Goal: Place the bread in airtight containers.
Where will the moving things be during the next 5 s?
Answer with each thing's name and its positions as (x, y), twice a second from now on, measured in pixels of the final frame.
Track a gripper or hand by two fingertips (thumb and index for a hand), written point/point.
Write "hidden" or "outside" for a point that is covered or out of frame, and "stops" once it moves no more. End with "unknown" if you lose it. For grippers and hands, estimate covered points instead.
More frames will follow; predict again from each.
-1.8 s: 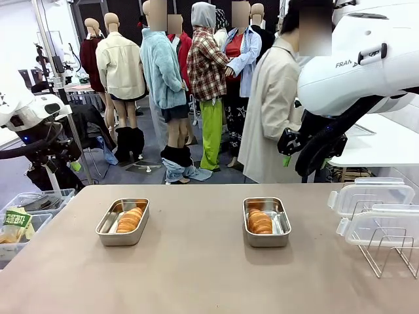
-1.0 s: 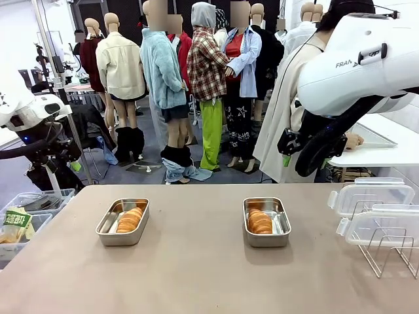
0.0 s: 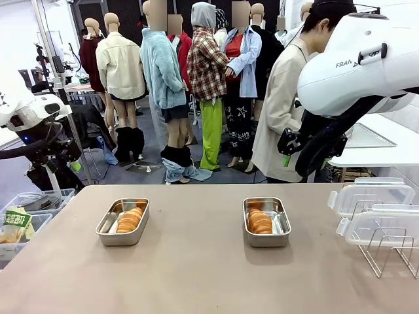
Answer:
hand on the left: outside outside (221, 179)/(217, 183) (209, 182)/(205, 186) (201, 186)/(199, 190) outside outside outside outside outside outside
robot's right gripper: (319, 167)/(286, 164) (319, 167)/(286, 164) (319, 167)/(286, 164) (319, 167)/(286, 164) (319, 167)/(286, 164) (319, 167)/(286, 164) (319, 167)/(286, 164) (319, 167)/(286, 164) (319, 167)/(286, 164) (330, 173)/(297, 174) (368, 185)/(355, 201)

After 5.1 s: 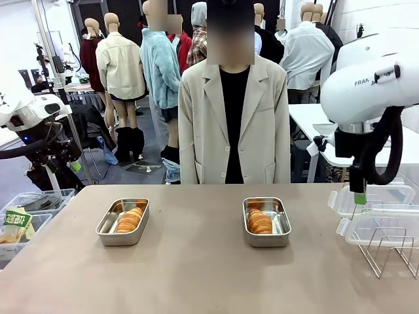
clear plastic lid: (388, 228) (388, 228) (389, 228) (390, 228) (391, 228) (392, 227) (391, 224) (389, 220) (391, 213) (391, 189) (355, 162)
hand on the right: outside outside outside outside outside outside outside outside outside (249, 166)/(248, 172) (263, 154)/(259, 164)
robot's right gripper: (369, 186)/(361, 204) (368, 187)/(365, 207) (371, 190)/(371, 211) (370, 201)/(379, 221) (367, 202)/(378, 221) (370, 209)/(379, 227) (373, 213)/(378, 222) (373, 213)/(374, 216) (375, 211)/(376, 214) (383, 186)/(384, 188) (353, 134)/(354, 137)

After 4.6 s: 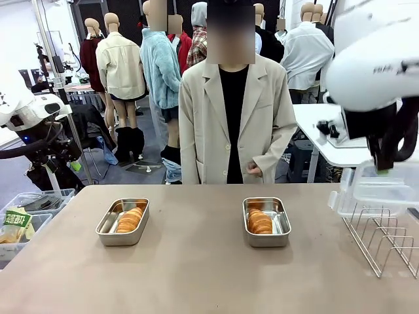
clear plastic lid: (392, 184) (346, 156) (301, 129) (299, 132) (300, 134) (297, 137) (283, 134) (273, 134) (267, 137) (262, 142) (245, 149)
hand on the right: (249, 166)/(248, 172) (267, 151)/(262, 162) (285, 135)/(276, 152) (285, 138)/(282, 148) (286, 140)/(289, 145) (284, 142)/(288, 146) (276, 139)/(281, 143) (268, 139)/(275, 143) (263, 141)/(269, 144) (261, 143)/(264, 148) (255, 148)/(256, 159)
robot's right gripper: (383, 176)/(384, 179) (339, 124)/(340, 127) (290, 119)/(290, 121) (287, 123)/(287, 126) (290, 123)/(289, 127) (311, 120)/(316, 136) (338, 126)/(355, 143) (350, 136)/(368, 150) stops

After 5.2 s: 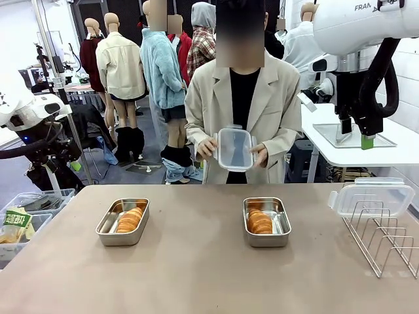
clear plastic lid: (234, 149) (181, 171) (129, 198) (124, 209) (124, 213) (126, 212) stops
hand on the left: (217, 145)/(214, 150) (166, 166)/(157, 172) (116, 195)/(100, 201) (109, 208)/(93, 214) (109, 213)/(93, 218) (116, 215)/(99, 225) (117, 215)/(100, 225) (128, 221)/(115, 234) (132, 206)/(122, 216) (134, 185)/(127, 191) outside
hand on the right: (251, 150)/(254, 164) (199, 172)/(201, 182) (147, 196)/(153, 203) (141, 208)/(149, 215) (139, 212)/(149, 220) (134, 213)/(143, 226) (134, 214)/(140, 227) (127, 205)/(130, 213) (146, 189)/(148, 195) (172, 173)/(174, 178) outside

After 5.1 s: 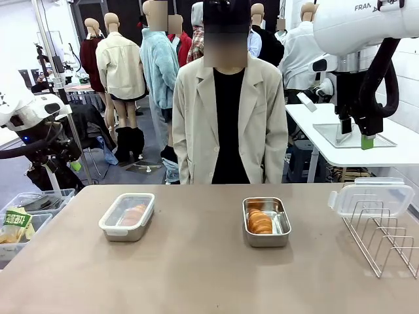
clear plastic lid: (374, 200) (374, 200) (374, 200) (374, 200) (374, 200) (374, 200) (374, 200) (374, 200) (373, 199) (372, 197) (370, 191)
robot's right gripper: (349, 134)/(367, 149) (349, 134)/(367, 149) (349, 134)/(367, 149) (349, 134)/(367, 149) (345, 152)/(362, 165) (348, 172)/(361, 188) (348, 176)/(357, 194) (351, 181)/(359, 197) (352, 187)/(358, 198) (354, 192)/(355, 195) (354, 184)/(355, 186)

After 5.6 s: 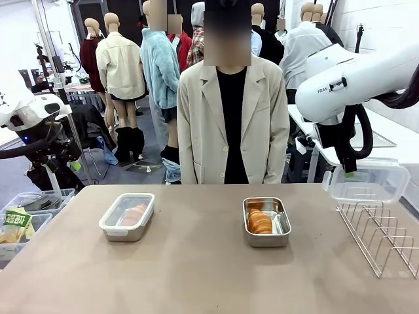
clear plastic lid: (368, 183) (362, 143) (330, 138) (298, 133) (288, 133) (284, 134) (278, 136) (265, 137) (259, 138) (253, 145) (241, 152)
hand on the left: outside outside outside outside outside outside outside outside outside (195, 183)/(189, 188) (208, 166)/(204, 173)
hand on the right: outside (255, 152)/(253, 158) (271, 145)/(268, 151) (286, 138)/(283, 143) (284, 138)/(282, 143) (279, 139)/(278, 144) (272, 140)/(272, 145) (262, 141)/(260, 146) (258, 142)/(254, 146) (255, 144)/(252, 151) (254, 145)/(253, 158)
robot's right gripper: (350, 177)/(351, 178) (345, 138)/(346, 140) (303, 117)/(304, 119) (282, 126)/(283, 128) (282, 125)/(283, 127) (292, 117)/(298, 129) (331, 132)/(350, 146) (337, 135)/(356, 149) stops

